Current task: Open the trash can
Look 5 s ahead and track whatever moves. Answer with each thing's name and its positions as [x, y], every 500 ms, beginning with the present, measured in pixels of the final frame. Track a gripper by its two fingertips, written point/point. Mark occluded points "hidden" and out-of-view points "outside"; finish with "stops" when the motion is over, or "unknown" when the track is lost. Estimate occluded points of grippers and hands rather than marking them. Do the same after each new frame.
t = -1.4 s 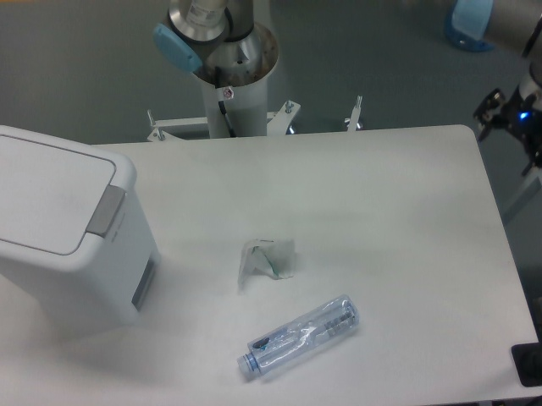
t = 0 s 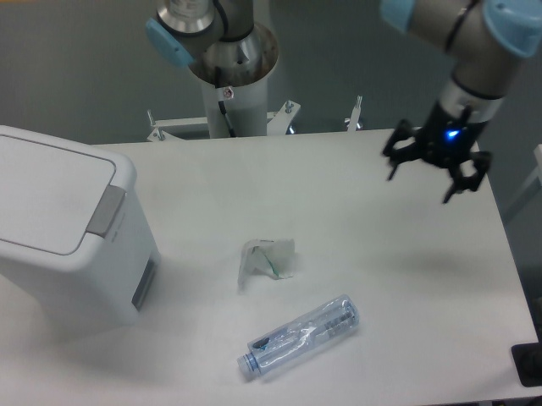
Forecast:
gripper: [444, 193]/[393, 173] [324, 218]/[269, 198] [263, 188]/[202, 166] [192, 209]/[130, 183] [171, 227]/[111, 199] [171, 242]/[112, 215] [175, 245]/[117, 218] [172, 247]/[115, 220] [171, 247]/[114, 220] [172, 250]/[111, 222] [285, 259]/[226, 238]

